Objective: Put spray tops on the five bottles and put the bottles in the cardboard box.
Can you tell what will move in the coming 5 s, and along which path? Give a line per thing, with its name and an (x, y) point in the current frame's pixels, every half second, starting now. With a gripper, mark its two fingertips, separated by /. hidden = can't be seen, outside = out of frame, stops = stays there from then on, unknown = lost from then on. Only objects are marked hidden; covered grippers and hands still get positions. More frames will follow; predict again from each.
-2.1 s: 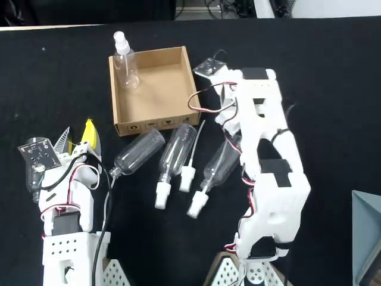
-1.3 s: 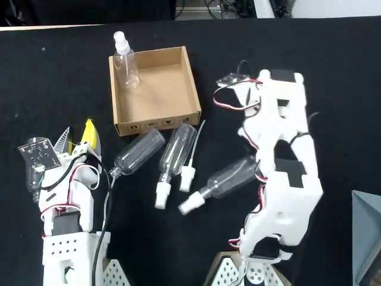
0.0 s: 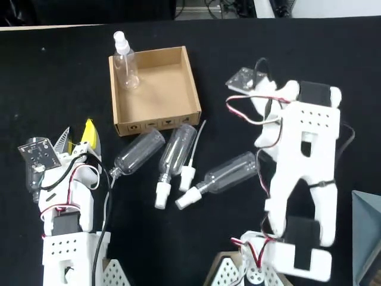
clear plastic bottle: (230, 173) (230, 173) (230, 173) (230, 173) (230, 173) (230, 173) (232, 175) (233, 176) (235, 177) (243, 168) (247, 157)
white spray top with tube: (203, 190) (203, 190) (203, 190) (203, 190) (203, 190) (202, 191) (196, 196) (190, 201) (183, 202) (167, 166) (167, 155)
clear bottle with white spray top: (175, 161) (175, 161) (175, 161) (175, 161) (175, 161) (175, 161) (175, 161) (175, 161) (175, 161) (176, 161) (184, 163)
white spray top with tube: (191, 165) (191, 165) (191, 165) (191, 165) (191, 165) (191, 165) (191, 165) (191, 165) (191, 165) (193, 166) (200, 167)
right gripper: (274, 149)/(290, 148) (257, 162)/(264, 148) (239, 176)/(233, 149) (235, 184)/(226, 154) (235, 188)/(224, 160) (234, 186)/(224, 163) (233, 187)/(225, 165) (233, 188)/(225, 166) (231, 188)/(228, 166) (235, 176)/(245, 156) (235, 161)/(253, 146)

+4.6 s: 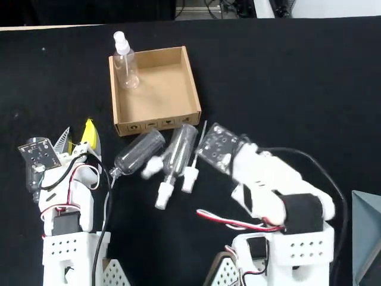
clear plastic bottle: (245, 166) (247, 155) (245, 143) (256, 138) (266, 137) (273, 137) stops
clear bottle with white spray top: (177, 161) (185, 164) stops
white spray top with tube: (193, 166) (202, 167) stops
left gripper: (70, 126)/(89, 119) (70, 126)/(89, 119) (71, 126)/(90, 119) (88, 132)/(109, 129) (125, 143)/(145, 147) (157, 151)/(175, 161) (155, 147)/(172, 155) (153, 144)/(170, 152) (155, 151)/(173, 159) (157, 157)/(175, 167) (160, 156)/(178, 165)
right gripper: (236, 173)/(248, 154) (234, 158)/(254, 144) (230, 144)/(254, 135) (242, 136)/(268, 132) (252, 133)/(279, 134) (258, 132)/(286, 135) stops

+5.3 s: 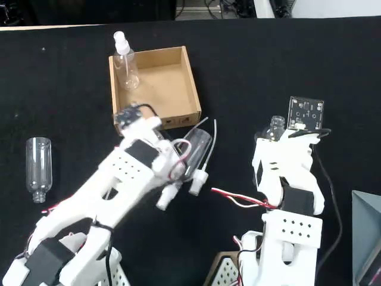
white spray top with tube: (170, 154) (170, 154) (169, 153) (175, 156) (178, 160) (178, 161) (178, 161) (177, 159) (172, 150) (170, 142) (171, 143)
clear bottle with white spray top: (187, 164) (187, 164) (187, 163) (193, 166) (196, 168) (196, 169) (198, 172) (200, 176) stops
white spray top with tube: (204, 167) (204, 167) (204, 167) (211, 171) (215, 173) (215, 173) (218, 177) (222, 182) stops
left gripper: (162, 148)/(180, 155) (161, 139)/(178, 144) (156, 148)/(172, 154) (150, 155)/(165, 164) (139, 165)/(147, 179) (138, 158)/(146, 173) (149, 167)/(151, 185) (148, 171)/(140, 194) (142, 163)/(131, 189) (142, 155)/(137, 178) (143, 153)/(149, 171)

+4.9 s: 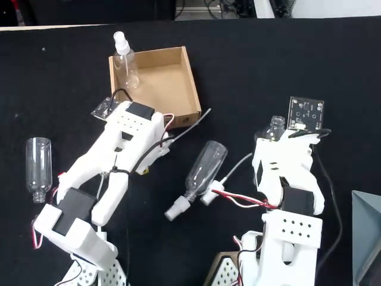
clear plastic bottle: (273, 137) (273, 137) (273, 137) (273, 137) (277, 138) (279, 138) (279, 138) (279, 138) (279, 138) (279, 138) (264, 140)
white spray top with tube: (171, 142) (174, 147) (171, 153) (168, 159) (165, 165) (166, 162) (167, 155) (164, 146) (159, 136) (155, 129) (135, 118)
clear bottle with white spray top: (200, 176) (200, 176) (203, 182) (206, 188) (208, 192) (207, 191) stops
white spray top with tube: (222, 182) (222, 182) (235, 202) (248, 222) (258, 233) stops
left gripper: (142, 154)/(147, 173) (146, 151)/(157, 162) (146, 152)/(154, 163) (147, 153)/(151, 165) (147, 156)/(148, 167) (149, 152)/(149, 163) (152, 144)/(150, 154) (150, 134)/(149, 144) (147, 125)/(147, 134) (142, 117)/(143, 125) (122, 107)/(125, 101)
right gripper: (258, 132)/(286, 135) (258, 132)/(286, 135) (258, 132)/(286, 135) (258, 132)/(286, 135) (262, 133)/(290, 136) (264, 133)/(292, 137) (264, 133)/(292, 137) (264, 133)/(292, 137) (264, 133)/(291, 137) (264, 133)/(291, 137) (248, 137)/(275, 136)

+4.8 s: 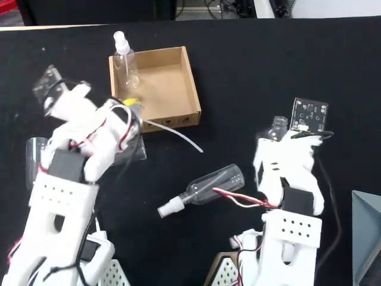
clear plastic bottle: (276, 138) (245, 143) (221, 151) (206, 161) (202, 166) (203, 167) stops
white spray top with tube: (145, 123) (120, 110) (108, 106) (108, 106) (114, 110) (122, 115) (132, 120) (147, 130) (162, 139) (176, 147) (186, 154)
left gripper: (132, 111)/(135, 107) (106, 100)/(110, 93) (94, 97)/(100, 88) (94, 98)/(100, 89) (100, 100)/(106, 92) (109, 104)/(116, 96) (120, 109)/(127, 101) (137, 118)/(145, 112) (154, 128)/(163, 122) (169, 136)/(181, 132) (175, 140)/(192, 136)
right gripper: (261, 132)/(288, 136) (229, 143)/(255, 136) (205, 154)/(230, 140) (192, 163)/(213, 142) (187, 167)/(207, 143) (187, 167)/(207, 144) (187, 168)/(206, 145) (187, 168)/(206, 145) stops

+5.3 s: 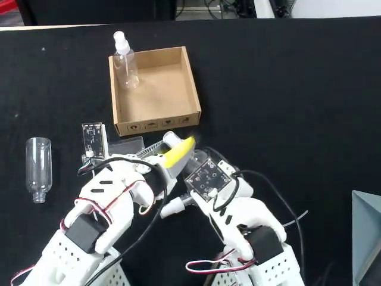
clear plastic bottle: (201, 169) (201, 169) (201, 169) (201, 169) (201, 169) (201, 169) (200, 168) (193, 167) (186, 167) (183, 168) (182, 170)
white spray top with tube: (189, 157) (189, 157) (189, 157) (188, 157) (188, 157) (188, 157) (187, 156) (180, 155) (173, 154) (173, 157) (177, 161)
left gripper: (173, 138)/(196, 135) (173, 139)/(195, 138) (172, 139)/(194, 138) (171, 138)/(193, 137) (153, 132)/(175, 125) (133, 123)/(154, 115) (118, 120)/(139, 109) (122, 119)/(143, 110) (126, 119)/(147, 110) (136, 122)/(157, 116) (147, 126)/(170, 123)
right gripper: (184, 170)/(204, 148) (184, 170)/(203, 149) (183, 170)/(202, 149) (183, 170)/(202, 149) (183, 170)/(202, 149) (183, 170)/(202, 149) (181, 169)/(201, 147) (173, 167)/(193, 145) (165, 166)/(184, 143) (162, 166)/(181, 143) (162, 166)/(181, 145)

